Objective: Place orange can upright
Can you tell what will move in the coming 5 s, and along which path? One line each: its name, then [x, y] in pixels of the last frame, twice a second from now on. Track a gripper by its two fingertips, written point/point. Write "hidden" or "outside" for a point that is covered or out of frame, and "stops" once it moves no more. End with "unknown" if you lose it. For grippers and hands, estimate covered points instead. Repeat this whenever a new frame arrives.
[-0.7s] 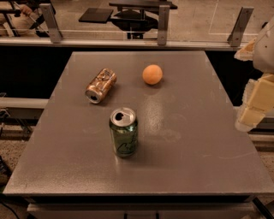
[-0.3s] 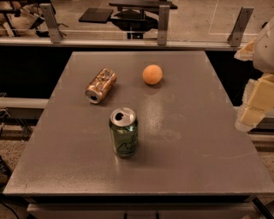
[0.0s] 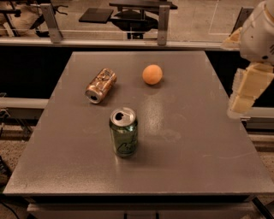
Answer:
orange soda can: [101, 86] [101, 86] [101, 86] [101, 86] [101, 86] [101, 86] [101, 86] [102, 86] [104, 86] [105, 85] [105, 79]
robot gripper: [233, 117]/[222, 46] [211, 99]/[193, 33] [188, 90]/[161, 31] [167, 87]/[131, 37] [153, 89]/[112, 46] [141, 91]/[96, 56] [134, 93]/[87, 65] [126, 95]/[82, 74] [117, 97]/[85, 82] [110, 97]/[87, 87] [108, 89]/[87, 77]

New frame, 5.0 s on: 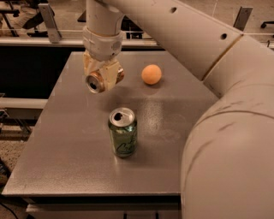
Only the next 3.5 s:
orange soda can: [105, 79] [103, 78] [98, 80] [97, 83] [97, 85] [97, 87] [98, 88] [99, 89]
robot gripper: [108, 89]/[87, 77] [103, 89]/[86, 72] [92, 88]/[83, 68] [90, 90]/[84, 69] [90, 92]/[87, 69] [92, 92]/[91, 69] [93, 92]/[92, 70] [94, 91]/[94, 71]

